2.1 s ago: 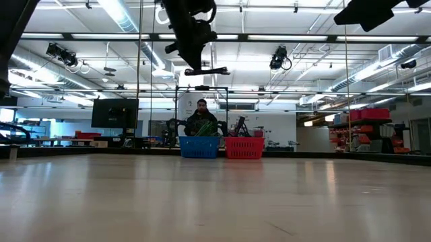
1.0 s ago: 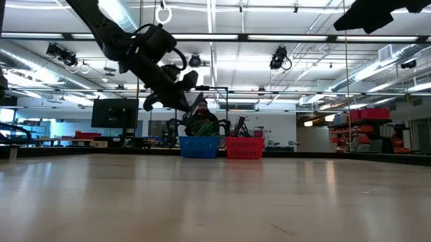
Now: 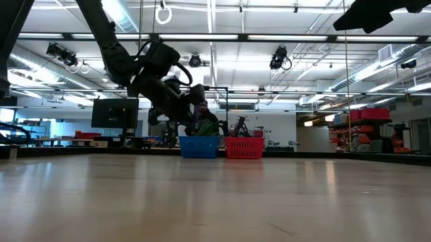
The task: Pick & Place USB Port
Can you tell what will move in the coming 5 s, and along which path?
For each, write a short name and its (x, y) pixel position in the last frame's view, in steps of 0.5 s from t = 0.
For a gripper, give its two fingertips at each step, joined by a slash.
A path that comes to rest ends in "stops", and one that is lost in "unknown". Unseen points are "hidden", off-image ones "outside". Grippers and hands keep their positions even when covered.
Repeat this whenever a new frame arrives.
robot's left gripper: (195, 119)/(195, 119) (193, 120)/(193, 120) (194, 124)/(194, 124) (195, 125)/(196, 125) (193, 125)/(197, 124) (193, 125)/(200, 123) (228, 102)/(232, 96) (251, 103)/(255, 94) (250, 95)/(255, 86) stops
robot's right gripper: (346, 19)/(335, 30) (346, 20)/(335, 30) (346, 20)/(335, 30) (346, 20)/(335, 29) (346, 20)/(335, 30) (346, 20)/(335, 30) (346, 20)/(335, 30) (351, 37)/(342, 48) outside/(418, 130) outside outside

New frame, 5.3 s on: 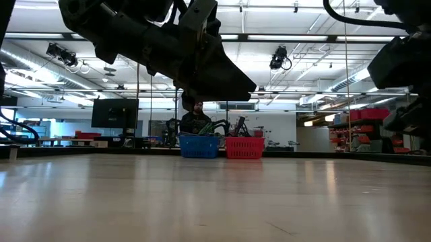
pink coiled cable: hidden hidden hidden hidden (425, 145) (319, 110) (254, 94) (250, 99) (249, 100) (236, 87) (231, 86)
robot's left gripper: (250, 95)/(254, 87) (250, 96)/(254, 87) (250, 96)/(254, 87) (249, 97)/(254, 88) (249, 97)/(254, 88) (250, 94)/(255, 86) (255, 79)/(260, 70) (252, 89)/(258, 81) (249, 94)/(255, 88) (253, 92)/(258, 84) (251, 94)/(252, 93)
robot's right gripper: outside outside outside outside outside (315, 76)/(315, 76) (272, 68)/(272, 68) (264, 62)/(264, 62) (265, 62)/(265, 62) (254, 48)/(254, 48) (253, 47)/(253, 47)

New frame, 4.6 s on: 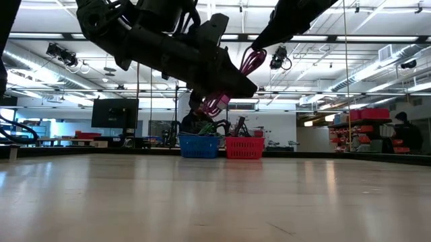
pink coiled cable: (233, 83) (230, 87) (224, 89) (207, 89) (191, 111) (194, 120) (197, 128) (199, 133) stops
robot's left gripper: (253, 93)/(257, 88) (249, 97)/(250, 96) (239, 102)/(240, 101) (221, 95)/(222, 95) (204, 111)/(205, 110) (207, 120)/(207, 120) (209, 137)/(211, 137) (208, 137)/(211, 137) (209, 133)/(213, 133) (212, 126)/(219, 125) (240, 109)/(245, 105)
robot's right gripper: (254, 48)/(254, 48) (254, 48)/(253, 49) (275, 42)/(276, 45) (291, 73)/(288, 81) (296, 65)/(292, 73) (295, 63)/(291, 70) (297, 65)/(292, 73) (297, 67)/(293, 74) (298, 69)/(293, 76) (298, 70)/(293, 77) (299, 75)/(295, 82)

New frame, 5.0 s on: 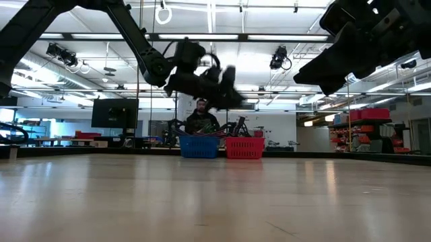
robot's left gripper: (240, 109)/(245, 105) (266, 59)/(262, 51) (246, 47)/(245, 44) (179, 38)/(177, 35) (170, 43)/(168, 40) (165, 2)/outside outside outside outside outside outside
robot's right gripper: (299, 75)/(295, 82) (284, 77)/(281, 81) (272, 73)/(271, 77) (266, 72)/(267, 75) (266, 74)/(267, 77) (275, 53)/(275, 57) (314, 31)/(313, 36) (325, 54)/(323, 59) (338, 27)/(335, 33) (340, 23)/(337, 29) (341, 22)/(337, 29)

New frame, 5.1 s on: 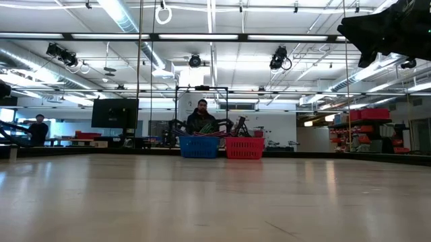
robot's left gripper: outside outside (102, 11)/(100, 9) (106, 47)/(104, 45) (106, 52)/(104, 50) (106, 52)/(105, 50) (107, 46)/(105, 44) stops
robot's right gripper: (341, 22)/(337, 29) (341, 22)/(337, 29) (341, 22)/(337, 29) (340, 26)/(336, 32) (336, 78)/(332, 82) (332, 79)/(328, 83) (331, 66)/(327, 70) stops

